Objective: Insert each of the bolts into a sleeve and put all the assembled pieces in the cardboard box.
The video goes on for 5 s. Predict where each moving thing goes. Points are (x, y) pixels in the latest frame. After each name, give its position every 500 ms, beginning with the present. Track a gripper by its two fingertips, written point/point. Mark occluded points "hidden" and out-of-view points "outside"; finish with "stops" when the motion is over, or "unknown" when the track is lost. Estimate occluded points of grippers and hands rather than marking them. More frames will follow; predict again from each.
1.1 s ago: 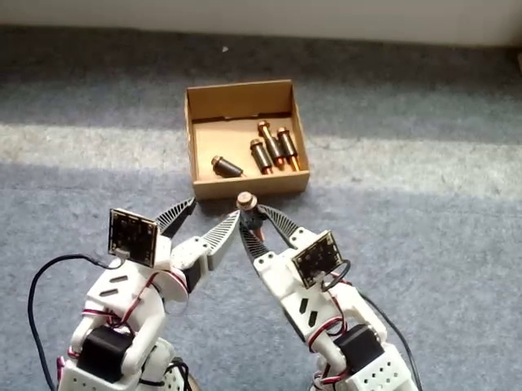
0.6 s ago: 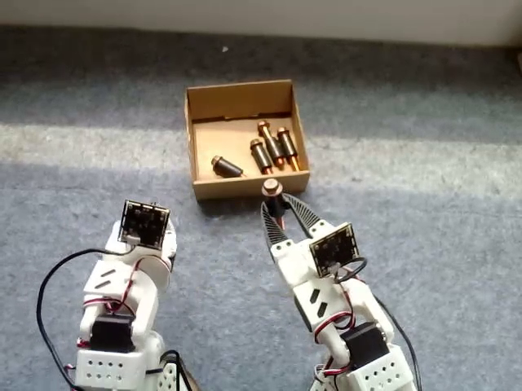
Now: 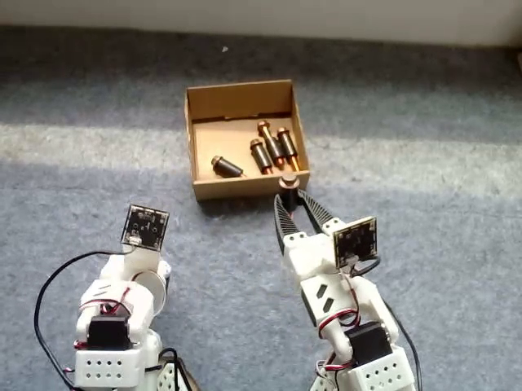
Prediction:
bolt with black sleeve: (290, 195) (295, 190) (279, 135) (263, 136) (265, 153) (261, 156) (258, 159) stops
bolt with black sleeve: (261, 157) (261, 157) (261, 157) (261, 158) (259, 162) (252, 164) (245, 166) stops
left gripper: (147, 243)/(155, 244) (144, 265)/(151, 266) stops
right gripper: (277, 195)/(299, 190) (283, 191)/(305, 188) (266, 138)/(287, 134) (254, 137)/(273, 132) (262, 140)/(280, 131) (270, 138)/(283, 133) (279, 136)/(286, 134) (302, 181)/(308, 180) (314, 217)/(320, 216) (325, 232)/(331, 231) (334, 258)/(340, 257)

